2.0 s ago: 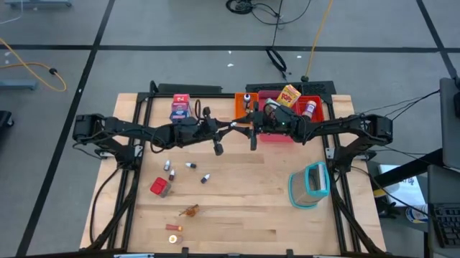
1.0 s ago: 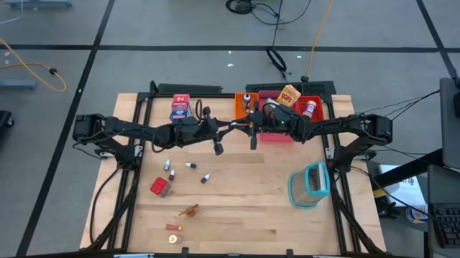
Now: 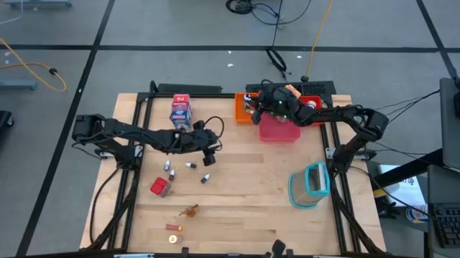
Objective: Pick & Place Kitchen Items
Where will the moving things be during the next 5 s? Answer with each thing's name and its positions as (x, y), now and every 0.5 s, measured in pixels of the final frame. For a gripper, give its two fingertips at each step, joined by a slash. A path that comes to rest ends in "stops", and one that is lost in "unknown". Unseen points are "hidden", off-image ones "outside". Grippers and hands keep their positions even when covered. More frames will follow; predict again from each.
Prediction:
small dark dropper bottle with white cap: (190, 165) (190, 165) (190, 165) hidden hidden hidden hidden hidden hidden (227, 123) (227, 123)
robot's left gripper: (218, 138)/(220, 146) (212, 146)/(214, 154) (204, 148)/(207, 156) (192, 155)/(192, 164) (189, 158)/(189, 167) (190, 161)/(190, 170) (191, 164)/(191, 165) (202, 155)/(202, 157) (218, 130)/(218, 132) (225, 122)/(226, 124) (227, 123)/(228, 125)
robot's right gripper: (247, 100)/(248, 98) (247, 101)/(249, 98) (247, 102)/(250, 97) (246, 103)/(249, 98) (245, 103)/(249, 98) (245, 103)/(249, 98) (245, 103)/(248, 98) (239, 109)/(242, 104) (231, 122)/(231, 116) (230, 125)/(229, 119) (227, 126)/(228, 120)

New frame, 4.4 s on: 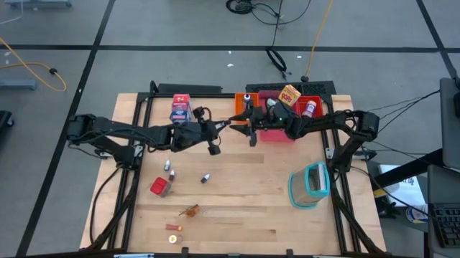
small dark dropper bottle with white cap: (227, 123) (227, 123) (228, 124) (228, 125) (233, 116) (240, 108) (249, 109) (251, 111) hidden hidden hidden
robot's left gripper: (225, 122)/(225, 124) (227, 123)/(228, 125) (227, 124)/(228, 127) (226, 126)/(227, 129) (221, 125)/(222, 128) (214, 130)/(215, 133) (208, 135)/(210, 142) (193, 147)/(196, 154) (190, 153)/(193, 160) (197, 166)/(201, 172) (202, 176)/(206, 181)
robot's right gripper: (230, 125)/(229, 119) (227, 127)/(228, 120) (227, 125)/(228, 122) (228, 124)/(228, 121) (229, 118)/(230, 116) (238, 107)/(239, 105) (247, 102)/(248, 101) (250, 102)/(252, 100) stops

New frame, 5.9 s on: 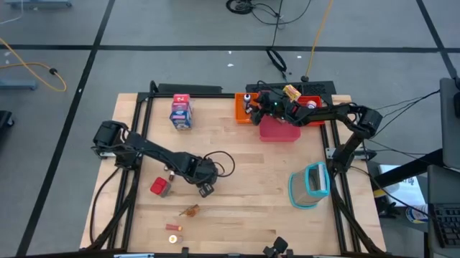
robot's left gripper: (205, 179)/(205, 180) (215, 158)/(215, 159) (222, 130)/(223, 131) (227, 116)/(228, 117) (232, 116)/(232, 117) (231, 117)/(232, 118) (232, 118)/(233, 120) (234, 123)/(235, 125) (234, 123)/(234, 125) (231, 123)/(233, 128) (201, 125)/(204, 130)
robot's right gripper: (249, 104)/(253, 100) (244, 109)/(246, 105) (239, 116)/(239, 111) (235, 120)/(235, 115) (234, 121)/(234, 115) (234, 121)/(234, 116) (234, 124)/(234, 118) (234, 121)/(233, 115) (234, 121)/(234, 119) (234, 120)/(234, 119) (243, 109)/(244, 107)

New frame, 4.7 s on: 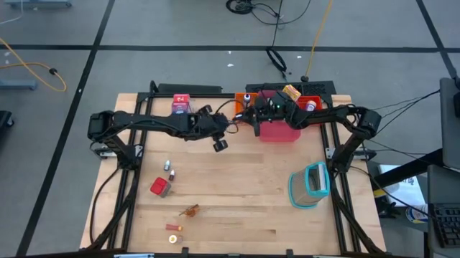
small dark blue dropper bottle: (236, 118) (244, 114) (246, 113) (243, 117) (244, 118) (244, 118) (244, 118) (244, 118) (244, 118) (244, 118) hidden
small pale blue dropper bottle: (167, 166) (167, 166) (167, 166) (167, 166) hidden hidden hidden hidden hidden hidden (185, 144)
robot's left gripper: (223, 123)/(225, 128) (189, 125)/(192, 130) (174, 131)/(177, 135) (166, 142)/(170, 146) (164, 154)/(168, 157) (161, 161)/(166, 163) (164, 162)/(169, 165) (160, 164)/(169, 167) (163, 166)/(169, 169) (166, 163)/(167, 164) (187, 143)/(188, 144)
robot's right gripper: (236, 116)/(237, 114) (247, 106)/(248, 104) (250, 104)/(252, 101) (249, 106)/(254, 101) (248, 109)/(252, 104) (246, 109)/(250, 103) (246, 108)/(250, 103) (245, 110)/(249, 104) (245, 110)/(249, 104) (245, 110)/(249, 104) (237, 117)/(238, 112)

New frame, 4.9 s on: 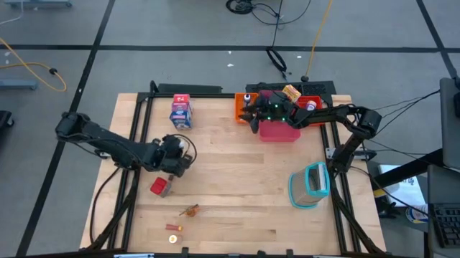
small pale blue dropper bottle: (181, 145) (202, 136) (218, 131) (226, 132) (226, 132) (226, 132) (225, 147) (222, 175) (220, 188) (219, 193) (219, 193)
robot's left gripper: (181, 147)/(182, 147) (208, 133)/(209, 134) (220, 132)/(221, 134) (227, 132)/(228, 134) (228, 132)/(229, 134) (228, 132)/(229, 134) (227, 132)/(229, 136) (227, 134)/(227, 136) (227, 162)/(227, 162) (217, 183)/(216, 189) (218, 183)/(216, 193)
robot's right gripper: (238, 116)/(240, 110) (232, 127)/(231, 121) (229, 128)/(229, 121) (228, 134)/(227, 127) (228, 136)/(227, 129) (227, 133)/(227, 132) (227, 132)/(227, 131) (229, 138)/(229, 138) (232, 159)/(231, 157) stops

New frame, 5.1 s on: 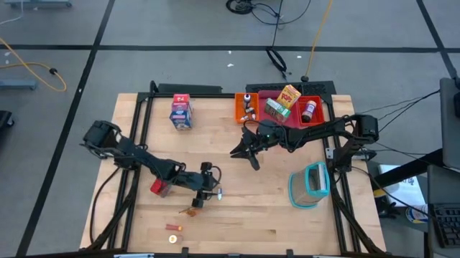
small pale blue dropper bottle: (219, 193) (219, 193) hidden hidden hidden (211, 157) (215, 138) (223, 117) (235, 110) (240, 105) (239, 104)
robot's left gripper: (220, 184)/(217, 194) (221, 185)/(217, 195) (228, 187)/(224, 196) (223, 193)/(223, 195) (220, 188)/(219, 190) (215, 163)/(216, 165) (216, 136)/(217, 138) (226, 110)/(227, 112) (240, 106)/(240, 108) stops

